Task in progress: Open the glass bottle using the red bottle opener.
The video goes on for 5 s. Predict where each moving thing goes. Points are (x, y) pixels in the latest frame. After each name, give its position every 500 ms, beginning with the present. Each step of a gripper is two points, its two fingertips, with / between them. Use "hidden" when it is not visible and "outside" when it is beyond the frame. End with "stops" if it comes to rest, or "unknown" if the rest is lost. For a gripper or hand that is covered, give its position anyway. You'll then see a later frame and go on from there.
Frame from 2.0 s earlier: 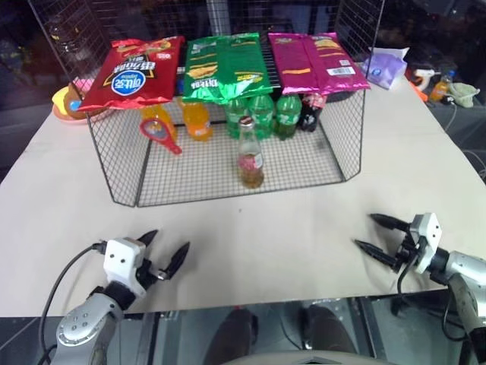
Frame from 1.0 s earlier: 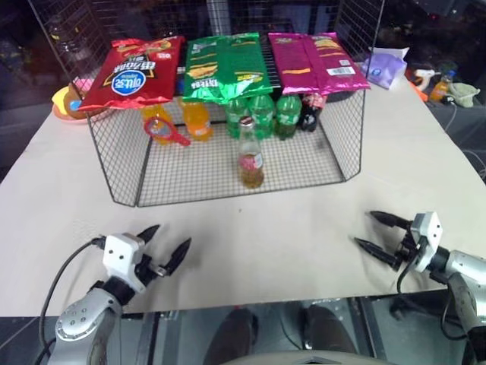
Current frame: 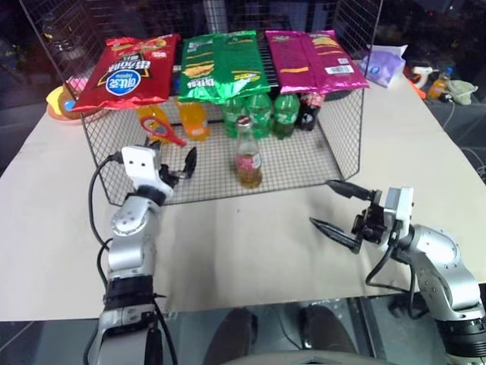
red bottle opener: (162, 131) (159, 131) (159, 129) (161, 132) (160, 134) (154, 140) (191, 156) (276, 177) (289, 179) (288, 181) (289, 184)
left gripper: (159, 141)/(195, 147) (151, 132)/(190, 135) (141, 119)/(181, 122) (142, 116)/(178, 116) (144, 116)/(172, 117) (137, 122)/(168, 125) (172, 140)/(204, 141) (264, 160)/(289, 166) (279, 162)/(305, 170) stops
right gripper: (326, 181)/(309, 218) (327, 183)/(310, 220) (328, 187)/(311, 222) (329, 188)/(311, 223) (329, 189)/(311, 223) (330, 189)/(312, 223) (329, 181)/(308, 211) (311, 198)/(292, 224) (305, 186)/(280, 208) (297, 192)/(289, 199) (297, 195)/(292, 200)

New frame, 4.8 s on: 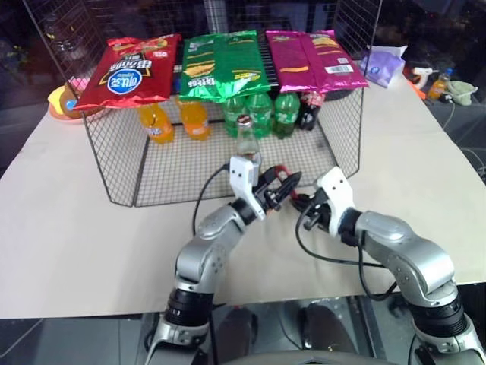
red bottle opener: (287, 183) (292, 185) (321, 173) (330, 168) (326, 167) (325, 166) (326, 165) (324, 166) (323, 167) (321, 168) (319, 169)
glass bottle: (248, 156) (248, 156) (248, 156) (248, 153) (249, 149) (250, 148) (250, 158) (251, 176) (256, 190) (258, 197) (257, 199)
metal bottle cap: (244, 120) (244, 120) (244, 120) (244, 118) (245, 115) (248, 114) (248, 124) (246, 140) (253, 155) (257, 166) (256, 170)
left gripper: (276, 167)/(301, 172) (276, 153)/(304, 164) (236, 150)/(268, 165) (226, 145)/(258, 160) (235, 139)/(266, 152) (240, 137)/(269, 147) (240, 146)/(269, 154) (240, 164)/(271, 172) (247, 175)/(277, 188) (249, 173)/(283, 195) (248, 168)/(281, 197)
right gripper: (296, 195)/(290, 199) (299, 195)/(295, 200) (326, 185)/(321, 189) (335, 179)/(330, 183) (332, 178)/(327, 182) (332, 177)/(327, 181) (332, 176)/(327, 180) (331, 177)/(326, 181) (330, 178)/(325, 182) (328, 179)/(323, 182) (326, 180)/(321, 183)

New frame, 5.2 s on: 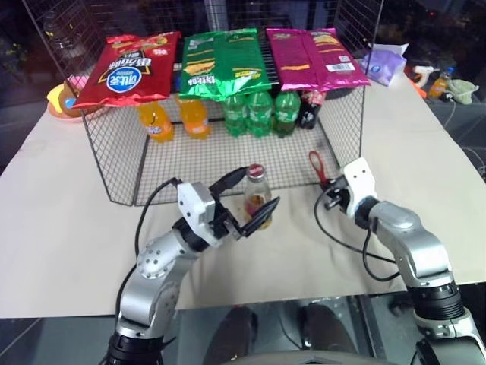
red bottle opener: (318, 170) (315, 167) (307, 160) (299, 154) (289, 166) (284, 162) (276, 166) (274, 167) (273, 163) (278, 150) (288, 134)
left gripper: (248, 167)/(279, 197) (251, 168)/(280, 193) (252, 168)/(276, 187) (254, 169)/(271, 180) (254, 168)/(271, 179) (254, 167)/(271, 179) (254, 167)/(271, 179) (252, 169)/(270, 181) (253, 169)/(270, 180) (254, 169)/(271, 180) (253, 170)/(274, 183)
right gripper: (325, 180)/(320, 184) (321, 177)/(316, 181) (314, 169)/(308, 174) (306, 162)/(301, 167) (298, 165)/(295, 173) (292, 161)/(288, 170) (285, 162)/(283, 172) (283, 160)/(284, 172) (284, 153)/(287, 165) (290, 137)/(293, 150) (300, 123)/(303, 137)

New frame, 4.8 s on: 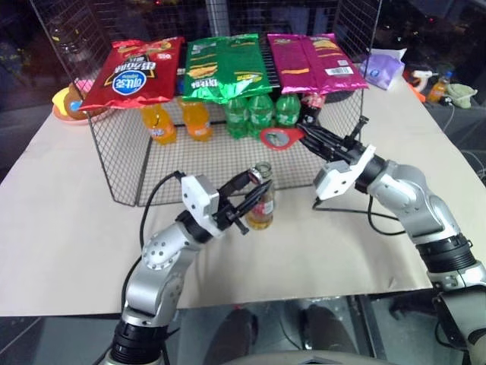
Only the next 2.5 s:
red bottle opener: (284, 137) (295, 129) (301, 125) (308, 138) (307, 186) (310, 207)
metal bottle cap: (255, 176) hidden (193, 271) (195, 284) stops
left gripper: (254, 169)/(272, 180) (250, 171)/(277, 186) (248, 172)/(277, 190) (250, 177)/(276, 195) (237, 196)/(257, 217) (195, 212)/(217, 227)
right gripper: (297, 125)/(300, 138) (305, 122)/(307, 135) (310, 120)/(310, 133) (317, 138)/(314, 145) (314, 199)/(307, 205) (342, 211)/(328, 226)

